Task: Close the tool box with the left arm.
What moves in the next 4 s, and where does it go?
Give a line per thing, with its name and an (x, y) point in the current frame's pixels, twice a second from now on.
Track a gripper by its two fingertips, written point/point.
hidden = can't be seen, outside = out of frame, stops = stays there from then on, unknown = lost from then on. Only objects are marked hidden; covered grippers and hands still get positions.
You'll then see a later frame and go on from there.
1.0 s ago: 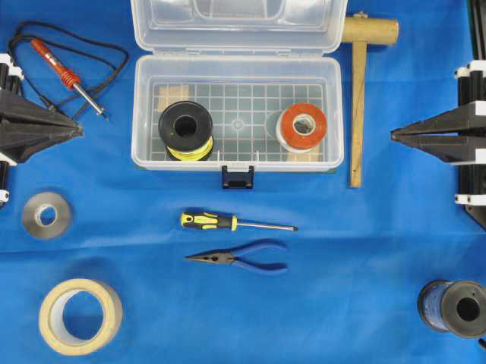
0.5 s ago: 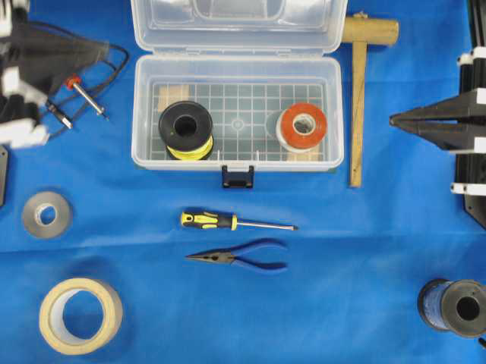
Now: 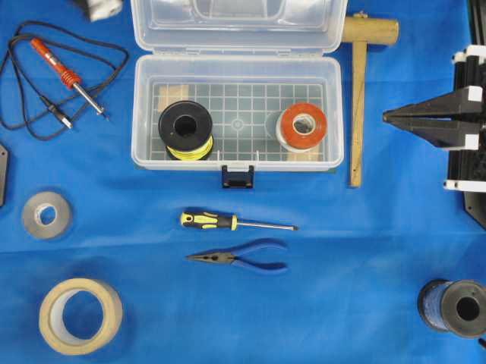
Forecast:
clear plastic toolbox lid: (238, 23) (238, 23) (239, 23) (239, 24) (248, 43) (245, 80) (239, 97) stops
robot's left gripper: outside outside outside outside (206, 3)/(219, 61) (186, 139)/(189, 196) (145, 129)/(135, 200) (70, 117)/(55, 185) (70, 133)/(58, 193)
robot's right gripper: (422, 105)/(422, 94) (411, 108)/(411, 97) (409, 109)/(409, 99) (408, 110)/(408, 100) (408, 110)/(408, 100) (408, 110)/(408, 100) (410, 110)/(410, 99) (415, 107)/(415, 97) (415, 107)/(415, 96)

